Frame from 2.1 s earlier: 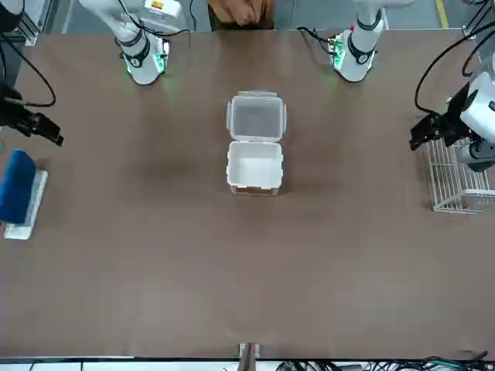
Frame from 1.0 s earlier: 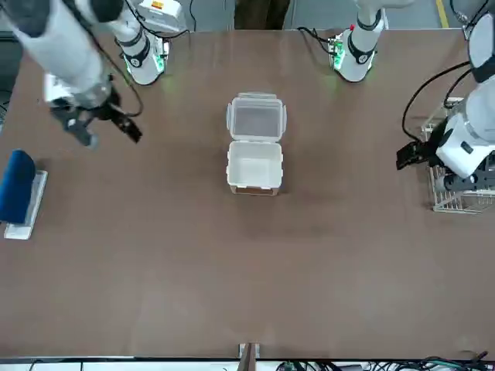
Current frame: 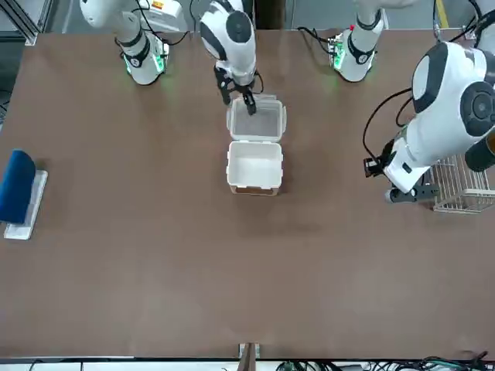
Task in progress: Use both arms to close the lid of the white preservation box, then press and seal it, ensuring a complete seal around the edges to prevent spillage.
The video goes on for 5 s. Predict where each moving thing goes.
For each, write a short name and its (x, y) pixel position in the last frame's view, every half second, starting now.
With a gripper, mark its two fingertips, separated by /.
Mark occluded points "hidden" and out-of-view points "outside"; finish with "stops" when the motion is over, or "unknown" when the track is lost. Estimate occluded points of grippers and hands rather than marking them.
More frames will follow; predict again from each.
white hinged-lid preservation box: (255, 144) (255, 144) (255, 145) (255, 145) (255, 144) (255, 143) (255, 143) (255, 146) (255, 156) (254, 164) (254, 165)
left gripper: (251, 114)/(255, 113) (258, 112)/(263, 111) (258, 107)/(262, 106) (257, 108)/(261, 106) (256, 106)/(261, 104) (255, 104)/(260, 102) (251, 107)/(257, 105) (247, 113)/(253, 112) (242, 138)/(248, 136) (235, 165)/(243, 164) (233, 173)/(242, 173)
right gripper: (367, 177)/(364, 164) (359, 180)/(357, 169) (358, 180)/(356, 169) (358, 180)/(356, 169) (360, 181)/(359, 169) (363, 182)/(361, 169) (366, 183)/(364, 171) (370, 184)/(368, 172) (370, 187)/(369, 175) (368, 189)/(366, 177) (364, 191)/(362, 180)

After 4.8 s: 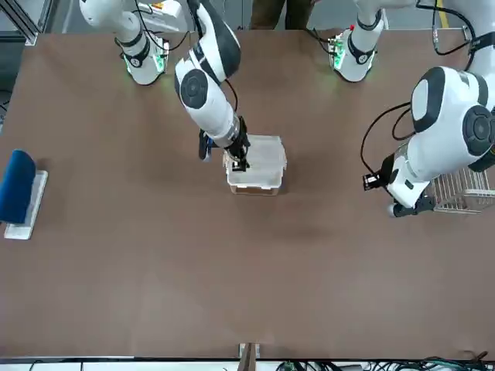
left gripper: (234, 171)/(244, 171) (231, 177)/(241, 177) (245, 177)/(252, 176) (253, 177)/(258, 176) (256, 175)/(262, 175) stops
right gripper: (365, 190)/(364, 179) (362, 192)/(360, 182) (325, 187)/(323, 178) (300, 186)/(298, 178) (290, 183)/(288, 176) (288, 179)/(285, 173) (285, 175)/(283, 169) stops

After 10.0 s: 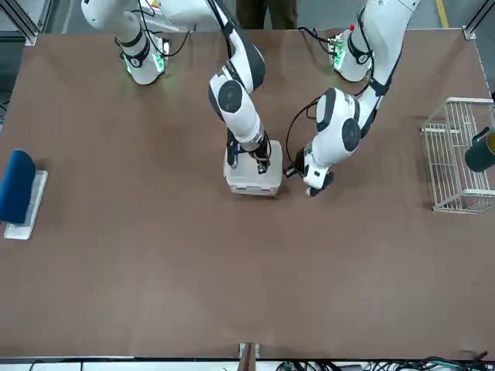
left gripper: (259, 174)/(265, 173) (259, 174)/(265, 173) (259, 174)/(265, 173) (247, 173)/(254, 172) (225, 179)/(229, 175) (207, 181)/(210, 165) (214, 173)/(217, 162) (221, 170)/(224, 160) stops
right gripper: (287, 178)/(285, 172) (296, 180)/(294, 173) (295, 175)/(291, 169) (288, 173)/(285, 166) (271, 172)/(268, 165) (245, 172)/(241, 165) (234, 177)/(230, 171) (231, 180)/(227, 174) stops

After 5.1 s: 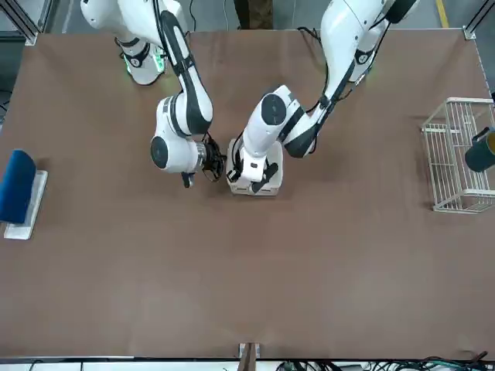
left gripper: (224, 168)/(227, 158) (226, 169)/(228, 159) (222, 170)/(226, 163) (215, 178)/(219, 170) (225, 206)/(228, 200) (240, 201)/(241, 195) (254, 206)/(255, 199) (260, 200)/(261, 194) stops
right gripper: (231, 182)/(227, 176) (231, 182)/(227, 176) (235, 187)/(231, 180) (251, 183)/(247, 176) (271, 186)/(267, 179) (268, 175)/(264, 168) (265, 169)/(261, 162) stops

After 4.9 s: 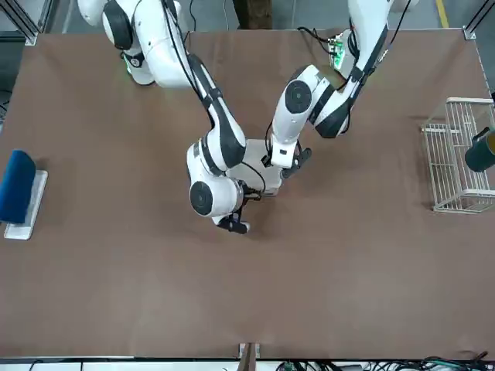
left gripper: (260, 199)/(261, 193) (258, 202)/(259, 196) (260, 201)/(261, 195) (262, 200)/(262, 194) (262, 199)/(263, 193) (262, 198)/(263, 192) (249, 204)/(249, 197) (226, 215)/(227, 206) (179, 224)/(180, 214) (83, 208)/(87, 200) (67, 188)/(70, 180)
right gripper: (265, 167)/(261, 160) (265, 167)/(261, 160) (265, 167)/(261, 160) (265, 167)/(262, 160) (266, 167)/(262, 160) (266, 168)/(262, 161) (277, 168)/(271, 159) (294, 168)/(287, 157) (326, 167)/(320, 155) (383, 146)/(380, 134) (393, 138)/(390, 125)

